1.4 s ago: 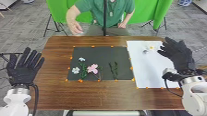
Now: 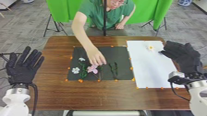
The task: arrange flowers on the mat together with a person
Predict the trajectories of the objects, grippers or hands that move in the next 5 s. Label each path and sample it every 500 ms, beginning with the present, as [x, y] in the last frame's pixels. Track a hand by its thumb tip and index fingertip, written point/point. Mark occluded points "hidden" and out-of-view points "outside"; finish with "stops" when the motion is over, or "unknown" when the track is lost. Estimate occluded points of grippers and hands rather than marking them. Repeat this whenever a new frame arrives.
light blue flower: [103, 63] hidden [99, 66] stops
left robot hand: [13, 53]/[28, 47] [13, 53]/[28, 47] [14, 52]/[29, 46] [16, 51]/[31, 45] [16, 50]/[32, 44] [17, 51]/[33, 45] [18, 51]/[33, 45] [18, 51]/[33, 45] [19, 52]/[34, 47] [20, 53]/[34, 48] [21, 53]/[35, 48]
right robot hand: [161, 52]/[167, 42] [164, 54]/[172, 40] [162, 53]/[168, 40] [151, 51]/[158, 38] [149, 53]/[157, 41] [151, 53]/[155, 44] [154, 54]/[157, 46] [156, 55]/[159, 49] [142, 55]/[144, 47] [123, 53]/[123, 44] [118, 60]/[118, 52]
human hand on the left: [104, 61]/[105, 64] [93, 49]/[93, 53] [91, 30]/[89, 33] [103, 33]/[103, 36] stops
human hand on the right: [116, 26]/[115, 29] [114, 25]/[113, 28] [110, 28]/[109, 31] [108, 34]/[107, 36] stops

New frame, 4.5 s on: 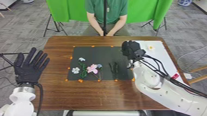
white flower with yellow centre: [151, 48] [151, 48] [151, 48] [151, 48] [151, 48] hidden [151, 48] [151, 48] [145, 52] [124, 66] [122, 69]
left robot hand: [20, 53]/[34, 48] [21, 53]/[35, 48] [20, 54]/[35, 48] [19, 54]/[34, 49] [18, 54]/[33, 48] [13, 50]/[29, 45] [5, 45]/[21, 39] [2, 45]/[18, 39] [1, 46]/[16, 39] [1, 45]/[16, 38] [2, 44]/[17, 37]
right robot hand: [123, 53]/[123, 44] [118, 60]/[118, 52] [115, 63]/[116, 55] [114, 61]/[116, 54] [121, 52]/[125, 45] [143, 38]/[147, 30] [158, 39]/[162, 26] [153, 42]/[159, 29] [150, 44]/[158, 31] [152, 45]/[160, 32] [151, 45]/[160, 33]
human hand on the left: [103, 33]/[103, 36] [103, 33]/[103, 36] [103, 33]/[103, 36] [103, 33]/[103, 36] [103, 33]/[103, 36] [103, 33]/[103, 36] [115, 25]/[115, 30] [136, 35]/[138, 38] [145, 52]/[148, 52] [122, 64]/[125, 65] [119, 64]/[123, 64]

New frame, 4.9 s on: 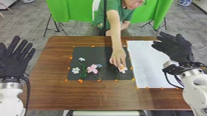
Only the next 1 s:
left robot hand: [1, 43]/[17, 36] [4, 45]/[20, 38] [7, 47]/[23, 40]
right robot hand: [152, 45]/[160, 33] [150, 46]/[158, 33] [147, 46]/[157, 33]
human hand on the left: [121, 67]/[125, 67] [113, 52]/[116, 54] [106, 38]/[107, 41]

